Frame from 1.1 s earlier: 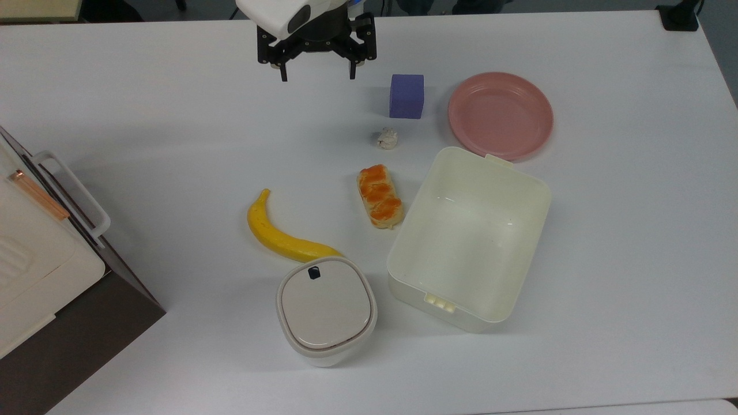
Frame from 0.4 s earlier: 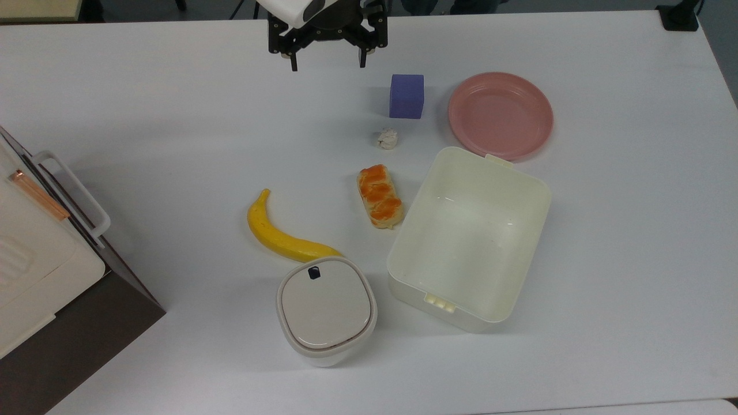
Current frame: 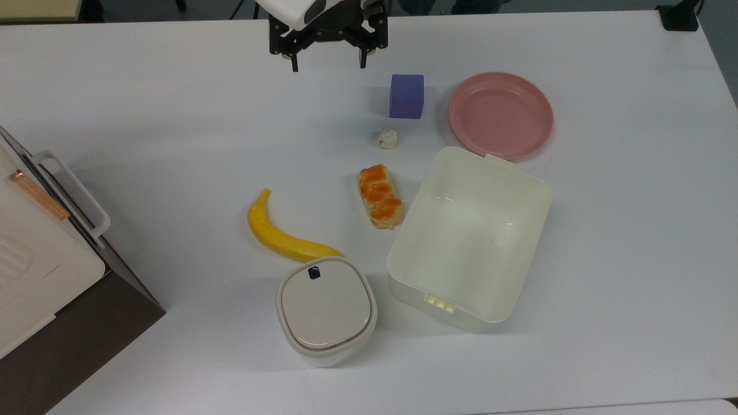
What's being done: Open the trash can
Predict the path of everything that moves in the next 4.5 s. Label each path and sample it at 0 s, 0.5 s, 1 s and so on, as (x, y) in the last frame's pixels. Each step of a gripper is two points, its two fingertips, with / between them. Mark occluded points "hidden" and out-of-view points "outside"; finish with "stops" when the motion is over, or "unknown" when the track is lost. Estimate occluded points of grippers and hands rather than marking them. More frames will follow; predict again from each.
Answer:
gripper: (300, 69)/(361, 66) (300, 69)/(361, 67) (315, 77)/(343, 75) (320, 124)/(324, 123) (327, 218)/(331, 217) (325, 270)/(329, 270) (318, 290)/(322, 290) (305, 288)/(310, 289) (294, 199)/(318, 200) (280, 87)/(344, 88)

